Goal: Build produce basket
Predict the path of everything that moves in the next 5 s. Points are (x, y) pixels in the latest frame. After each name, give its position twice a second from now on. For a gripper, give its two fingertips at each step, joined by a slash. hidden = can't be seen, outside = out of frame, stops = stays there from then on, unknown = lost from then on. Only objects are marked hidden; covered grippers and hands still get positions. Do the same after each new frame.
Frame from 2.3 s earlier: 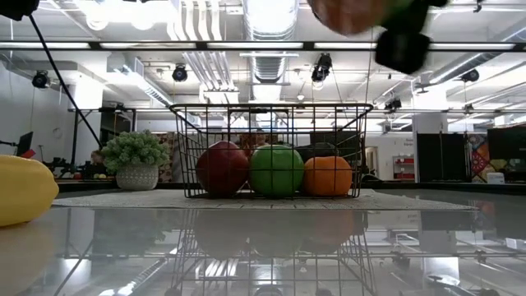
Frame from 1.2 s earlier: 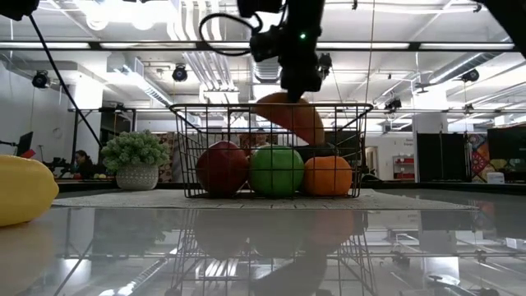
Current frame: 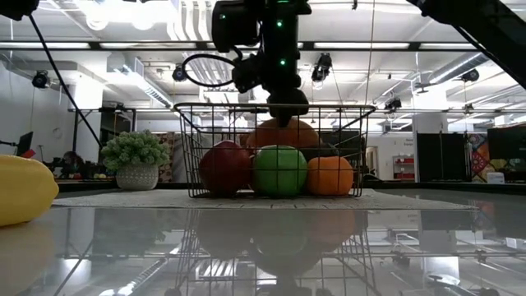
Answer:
yellow lemon: (18, 190) (18, 190) (18, 190) (18, 190) (18, 190) (18, 190) (18, 190) (18, 190) (38, 175) (88, 138) (137, 101)
robot's left gripper: outside outside outside outside outside (191, 3)/outside (30, 94)/(44, 16) outside outside/(25, 143) (12, 174)/(30, 155) (57, 151)/(63, 142)
robot's right gripper: (280, 131)/(279, 124) (281, 128)/(279, 119) (278, 122)/(276, 113) (278, 89)/(279, 83) (281, 16)/(282, 20) (278, 14)/(277, 18) (312, 19)/(310, 22) (314, 28)/(312, 31) (317, 36)/(315, 38) (319, 43)/(318, 45) (322, 50)/(320, 52)

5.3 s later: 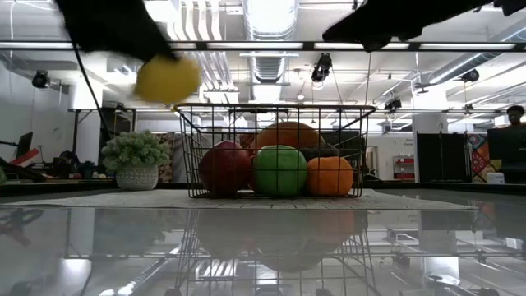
yellow lemon: (167, 79) hidden hidden hidden (266, 1) (265, 22) (243, 102) (241, 129) (239, 145) stops
robot's left gripper: (175, 62)/(179, 54) outside outside outside outside outside outside outside outside outside (158, 83)/(157, 64)
robot's right gripper: (323, 37)/(320, 40) outside/(314, 1) outside outside outside (270, 26)/(271, 32) (246, 101)/(249, 103) (242, 139)/(246, 138) (241, 138)/(249, 137) (252, 108)/(259, 109) (278, 74)/(279, 79)

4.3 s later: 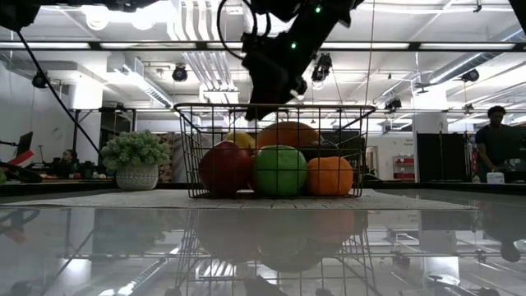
bunch of red grapes: (2, 176) (2, 176) (2, 176) (2, 176) (6, 169) (12, 161) (143, 48) (234, 21) (236, 94) (253, 118) (250, 126)
robot's left gripper: outside (182, 23)/(183, 7) (58, 148)/(69, 136) outside outside (13, 150)/(13, 150) outside outside (244, 68)/(244, 67) (252, 72)/(257, 68) (239, 76)/(244, 71)
robot's right gripper: (246, 122)/(254, 122) (270, 86)/(273, 89) (284, 72)/(285, 78) (285, 70)/(287, 77) (285, 70)/(287, 77) (286, 73)/(288, 80) (294, 84)/(294, 89) (307, 69)/(304, 76) (312, 66)/(310, 74) stops

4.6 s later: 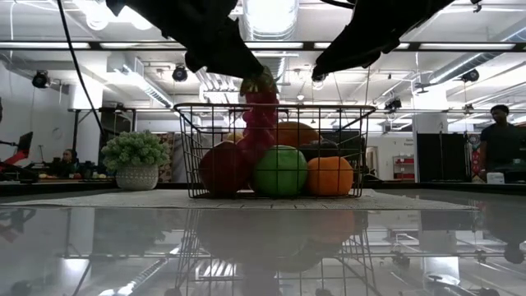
bunch of red grapes: (258, 121) (248, 127) (238, 133) (230, 137) stops
robot's left gripper: (253, 75)/(259, 70) (225, 77)/(229, 72) (221, 22)/(213, 6) (172, 13)/(161, 2) (140, 35)/(129, 25) (133, 52)/(123, 44) (139, 72)/(128, 67) (141, 86)/(130, 83) (142, 97)/(130, 95) (142, 107)/(130, 107) (141, 118)/(129, 119)
robot's right gripper: (313, 68)/(311, 75) (314, 70)/(313, 78) (312, 72)/(309, 77) (319, 59)/(315, 64) (367, 44)/(361, 49) (396, 30)/(391, 35) (394, 34)/(388, 46) (402, 78)/(395, 83) (405, 93)/(397, 97) (404, 96)/(396, 102) (404, 96)/(396, 102)

